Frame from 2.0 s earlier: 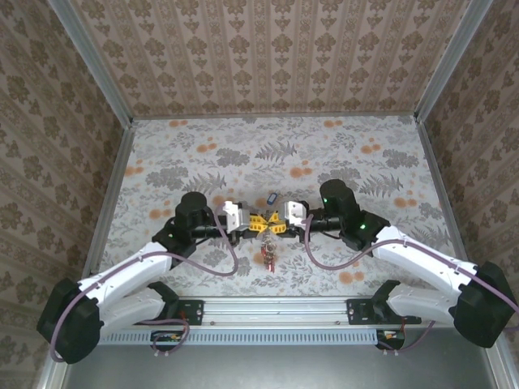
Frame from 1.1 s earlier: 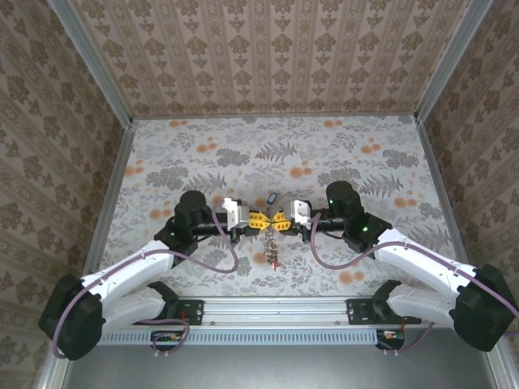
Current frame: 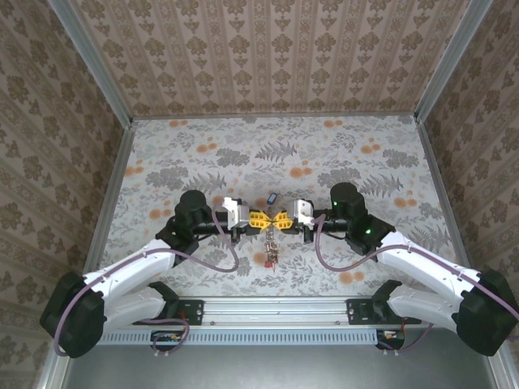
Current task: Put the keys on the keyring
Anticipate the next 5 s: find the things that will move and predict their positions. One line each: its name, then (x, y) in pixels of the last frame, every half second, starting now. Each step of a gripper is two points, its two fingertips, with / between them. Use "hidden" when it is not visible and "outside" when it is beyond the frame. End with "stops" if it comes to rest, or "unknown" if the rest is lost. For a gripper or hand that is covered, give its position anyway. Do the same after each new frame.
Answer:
large metal keyring with tagged keys: (271, 239) (272, 239) (273, 239) (272, 240) (273, 240) (277, 244) (278, 245) (279, 245) (279, 246) (277, 244) (273, 243)

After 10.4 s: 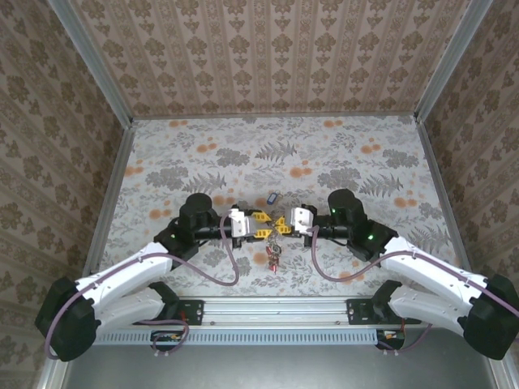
large metal keyring with tagged keys: (274, 244) (291, 231) (320, 210) (328, 207) (326, 216) (327, 220) (327, 223) (332, 217) (327, 224) (326, 219) (324, 220)
key with black tag: (271, 221) (290, 208) (329, 200) (338, 210) (334, 203) (333, 198) (327, 201) (337, 195) (337, 199) stops
robot's left gripper: (271, 221)/(271, 230) (248, 178)/(265, 204) (265, 180)/(275, 188) (269, 186)/(277, 190) (273, 191)/(280, 194) (276, 195)/(281, 197) (274, 198)/(279, 203) (272, 195)/(275, 202) (274, 196)/(276, 203) (277, 199)/(277, 199) (271, 198)/(271, 198)
robot's right gripper: (275, 226)/(276, 226) (302, 209)/(302, 208) (341, 186)/(342, 185) (336, 199)/(337, 199) (335, 204)/(336, 203) stops

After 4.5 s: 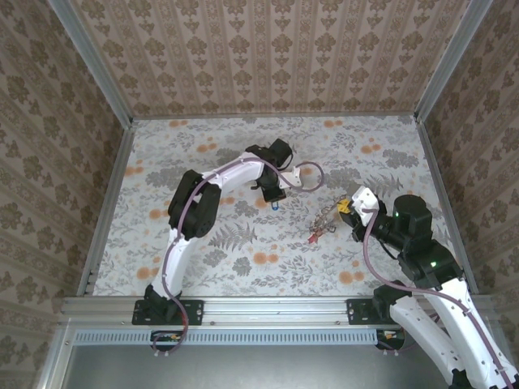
large metal keyring with tagged keys: (326, 219) (324, 220) (315, 223) (311, 223) (314, 225) stops
key with blue tag: (275, 204) (271, 205) (272, 194) (264, 214) (245, 238) (238, 238) stops
key with black tag: (339, 200) (337, 203) (329, 204) (322, 205) (322, 204) (319, 202) (317, 202) (318, 202) (320, 202) stops
robot's left gripper: (277, 199)/(277, 199) (272, 199)/(272, 199) (272, 192)/(272, 192) (269, 199)/(269, 199) (251, 224)/(251, 224) (238, 218)/(243, 223) (241, 231)/(252, 238) (237, 232)/(245, 238) stops
robot's right gripper: (338, 205)/(339, 204) (337, 205)/(337, 205) (328, 208)/(328, 207) (320, 209)/(320, 209) (322, 211)/(322, 210) stops

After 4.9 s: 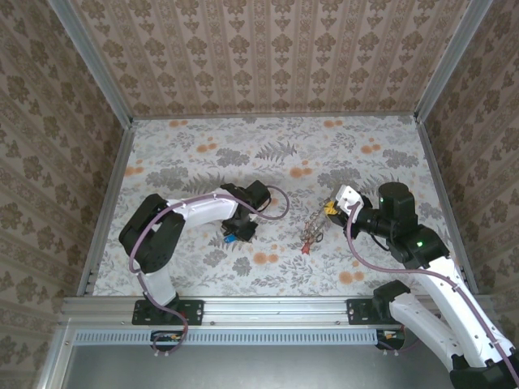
large metal keyring with tagged keys: (316, 223) (315, 222) (313, 221) (312, 222) (312, 223) (312, 223) (311, 224) (303, 227) (294, 231) (287, 237) (282, 246)
key with blue tag: (234, 237) (233, 239) (231, 240) (230, 241) (229, 241) (229, 241) (229, 241) (240, 233) (253, 223) (265, 218) (275, 224)
key with black tag: (324, 203) (324, 203) (324, 203) (323, 203) (323, 203) (322, 203) (321, 203) (312, 206) (302, 209) (293, 214) (284, 224)
robot's left gripper: (239, 234)/(242, 236) (235, 233)/(238, 234) (233, 235)/(235, 237) (231, 236)/(235, 238) (230, 238)/(234, 241) (230, 239)/(233, 241) (230, 239)/(233, 240) (233, 236)/(233, 236) (245, 213)/(245, 213) (259, 218)/(259, 218) (271, 222)/(271, 222)
robot's right gripper: (325, 208)/(325, 207) (325, 207)/(325, 207) (325, 206)/(325, 206) (325, 207)/(325, 206) (324, 207)/(325, 206) (323, 207)/(324, 207) (322, 208)/(323, 207) (321, 208)/(321, 207) (307, 210)/(308, 209) (294, 220)/(294, 219) (286, 231)/(286, 230)

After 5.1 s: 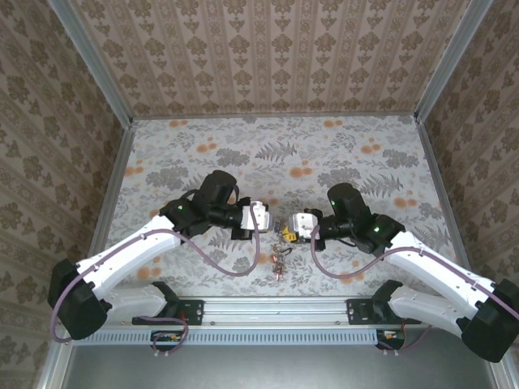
large metal keyring with tagged keys: (281, 249) (284, 251) (284, 251) (284, 249) (284, 247) (284, 243) (285, 239) (285, 235) (284, 235) (286, 237) (303, 245)
key with blue tag: (277, 227) (278, 232) (278, 234) (278, 234) (278, 232) (279, 228) (279, 223) (281, 221) (283, 222) (285, 224) (313, 242)
key with black tag: (281, 227) hidden hidden (281, 226) (281, 224) (280, 221) (279, 217) (281, 216) (283, 217) (285, 217) (314, 232)
robot's left gripper: (272, 226)/(272, 226) (273, 233)/(273, 233) (275, 235)/(275, 235) (275, 236)/(275, 236) (275, 233)/(275, 233) (279, 228)/(279, 228) (279, 224)/(279, 224) (277, 216)/(279, 227) (276, 208)/(278, 220) (281, 215)/(282, 225) (279, 211)/(281, 219)
robot's right gripper: (284, 236)/(284, 235) (284, 235)/(284, 234) (283, 237)/(283, 237) (286, 233)/(286, 233) (284, 230)/(284, 230) (286, 224)/(287, 223) (288, 219)/(288, 218) (288, 216)/(288, 216) (288, 217)/(288, 216) (288, 217)/(288, 216) (297, 212)/(298, 209)

